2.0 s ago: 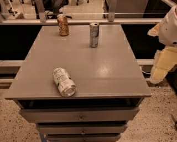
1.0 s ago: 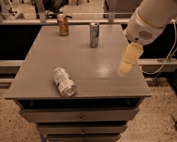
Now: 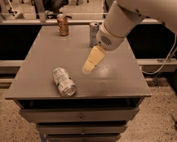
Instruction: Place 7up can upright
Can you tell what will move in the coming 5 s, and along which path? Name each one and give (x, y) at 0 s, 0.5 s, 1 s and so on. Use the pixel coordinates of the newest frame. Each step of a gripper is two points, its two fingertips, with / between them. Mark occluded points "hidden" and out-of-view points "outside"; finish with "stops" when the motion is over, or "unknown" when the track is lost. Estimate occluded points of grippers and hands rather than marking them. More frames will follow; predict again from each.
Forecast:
white and green 7up can: (64, 82) (64, 82) (64, 82) (64, 82) (64, 82) (64, 82) (64, 82) (66, 80) (67, 78) (69, 63) (69, 49)
robot gripper with yellow fingers: (85, 72)/(99, 36) (80, 72)/(95, 37) (66, 73)/(90, 43) (52, 76)/(89, 55) (44, 79)/(85, 62) (43, 85)/(80, 66) (42, 90)/(76, 70) (49, 85)/(74, 71) (56, 80)/(72, 71) (57, 63)/(72, 55) (56, 47)/(71, 40)

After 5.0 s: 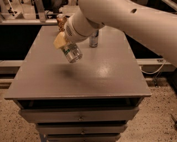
white and green 7up can: (69, 49) (67, 42) (65, 40) (64, 40) (62, 41) (58, 45) (53, 48) (53, 55) (53, 61) stops
robot gripper with yellow fingers: (56, 47)/(71, 40) (54, 37)/(67, 32) (51, 34)/(64, 28) (50, 35)/(63, 29) (50, 36)/(61, 29) (45, 41)/(58, 33) (40, 46)/(56, 36) (41, 53)/(57, 43) (41, 59)/(57, 49) (43, 60)/(58, 50) (42, 63)/(58, 51)

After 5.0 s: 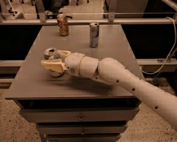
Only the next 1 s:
robot gripper with yellow fingers: (42, 63)/(58, 51) (47, 73)/(70, 51) (58, 78)/(82, 52)

